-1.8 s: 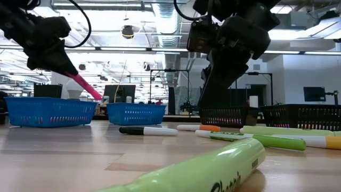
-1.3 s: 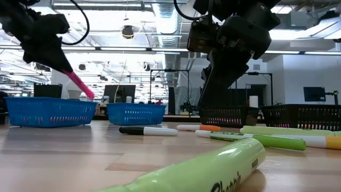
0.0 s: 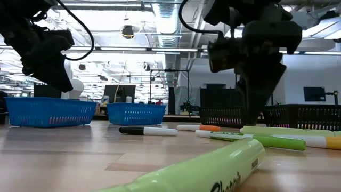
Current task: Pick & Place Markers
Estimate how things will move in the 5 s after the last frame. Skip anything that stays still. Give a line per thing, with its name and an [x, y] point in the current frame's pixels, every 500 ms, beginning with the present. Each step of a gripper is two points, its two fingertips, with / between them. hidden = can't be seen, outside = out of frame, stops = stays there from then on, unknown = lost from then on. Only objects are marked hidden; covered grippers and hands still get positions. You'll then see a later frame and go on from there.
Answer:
yellow highlighter: [293, 133] [293, 133] [293, 133] [301, 134] [229, 85] [147, 32] [137, 16] [137, 15] [136, 17] [126, 31] [91, 62]
yellow-capped marker: [314, 141] [314, 141] [314, 141] [320, 142] stops
light green Expo marker: [251, 139] [251, 139] [251, 139] [201, 143] [188, 143] stops
robot's left gripper: [68, 91]/[71, 90] [68, 91]/[71, 90] [69, 90]/[73, 89] [76, 86]/[79, 84] [87, 77]/[91, 74] [107, 55]/[107, 51] [126, 34]/[126, 29] [142, 19]/[142, 12] [150, 22]/[150, 19] [143, 50]/[144, 47] [91, 78]/[93, 75]
robot's right gripper: [251, 119]/[249, 124] [269, 123]/[265, 126] [259, 124]/[255, 124] [257, 147]/[253, 144] [198, 81]/[196, 82] outside/[125, 4] outside outside outside [129, 25]/[133, 33] [164, 72]/[166, 78]

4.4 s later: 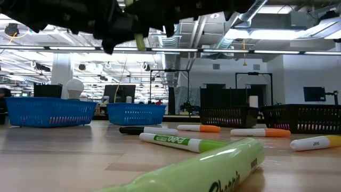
yellow highlighter: [134, 22] [105, 56] [54, 80] hidden hidden hidden hidden hidden hidden hidden hidden
black-capped marker: [149, 131] [149, 131] [149, 131] [149, 131] [149, 131] [149, 131] [149, 131] [149, 131] [160, 110] [228, 76] [309, 94]
robot's left gripper: [148, 33]/[148, 30] [115, 68]/[116, 65] [56, 94]/[58, 92] [51, 108]/[54, 107] [61, 96]/[65, 93] [68, 97]/[71, 94] [76, 87]/[78, 83] [92, 68]/[93, 62] stops
robot's right gripper: [125, 11]/[129, 18] [161, 69]/[163, 74] [164, 72]/[166, 77] [161, 68]/[163, 73] [161, 64]/[163, 71] [161, 61]/[162, 68] [159, 78]/[160, 83] [158, 130]/[158, 129] [161, 127]/[161, 126] [231, 77]/[231, 77] [320, 90]/[319, 90]

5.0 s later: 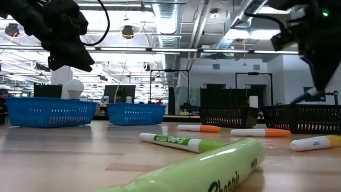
orange-capped marker: [261, 132] [261, 132] [261, 132] [261, 132] [261, 132] [264, 133] [270, 118] [285, 81] [303, 92] hidden hidden
robot's left gripper: [92, 70]/[93, 64] [92, 70]/[93, 65] [95, 66]/[96, 60] [110, 59]/[111, 53] [112, 72]/[113, 67] [113, 71]/[114, 66] [114, 70]/[114, 65] [114, 69]/[115, 64] stops
robot's right gripper: [320, 90]/[319, 90] [320, 110]/[319, 108] [329, 102]/[326, 99] [274, 80]/[271, 81] [279, 134]/[274, 131] [275, 140]/[271, 137] [273, 136]/[272, 135] [297, 73]/[296, 72] [320, 94]/[319, 93] [315, 112]/[314, 109] [305, 109]/[305, 106]

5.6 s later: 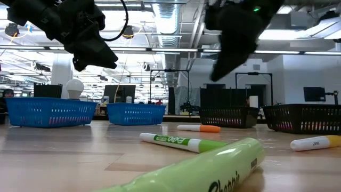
orange-capped marker: [199, 128] [201, 127] [200, 129] [200, 129] [201, 128] [201, 128] [240, 115] [289, 98] hidden hidden hidden
robot's right gripper: [213, 81]/[214, 82] [207, 130]/[208, 128] [205, 134]/[207, 132] [205, 94]/[206, 94] [204, 124]/[205, 123] [208, 132]/[209, 131] [237, 108]/[237, 108] [296, 86]/[296, 86] [319, 110]/[319, 109] [308, 110]/[310, 109] [280, 84]/[281, 86]

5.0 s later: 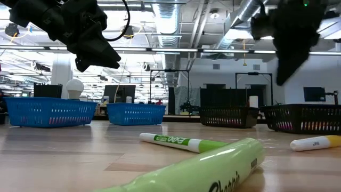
yellow-capped marker: [321, 142] [321, 142] [312, 141] [302, 139] [307, 140] [310, 140] [310, 140] [330, 138] [318, 136] [303, 88] [309, 99]
robot's right gripper: [280, 84]/[281, 86] [325, 84]/[313, 92] outside/[331, 152] [309, 105]/[293, 108] [285, 127]/[290, 131] [315, 125]/[321, 128] [299, 129]/[307, 132] [301, 151]/[308, 151] [287, 141]/[287, 141] [284, 78]/[285, 78] [290, 101]/[290, 99]

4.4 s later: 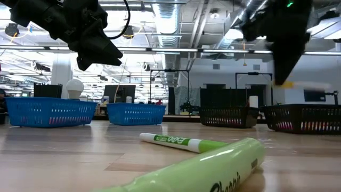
yellow-capped marker: [301, 85] [309, 99] hidden hidden hidden hidden hidden hidden hidden hidden hidden
red Expo marker: hidden hidden hidden hidden hidden hidden [338, 146] [327, 129] [249, 95] [198, 69] [178, 50]
blue Expo marker: hidden hidden hidden hidden hidden hidden hidden [328, 158] [313, 162] [303, 165] [300, 168]
dark green Expo marker: hidden hidden hidden hidden hidden hidden hidden [330, 149] [321, 153] [316, 155] [316, 156]
robot's right gripper: [278, 87]/[279, 87] [288, 96]/[288, 95] [289, 97]/[289, 96] outside outside outside outside outside [222, 74]/[223, 76] [204, 84]/[207, 84] [190, 76]/[192, 76]

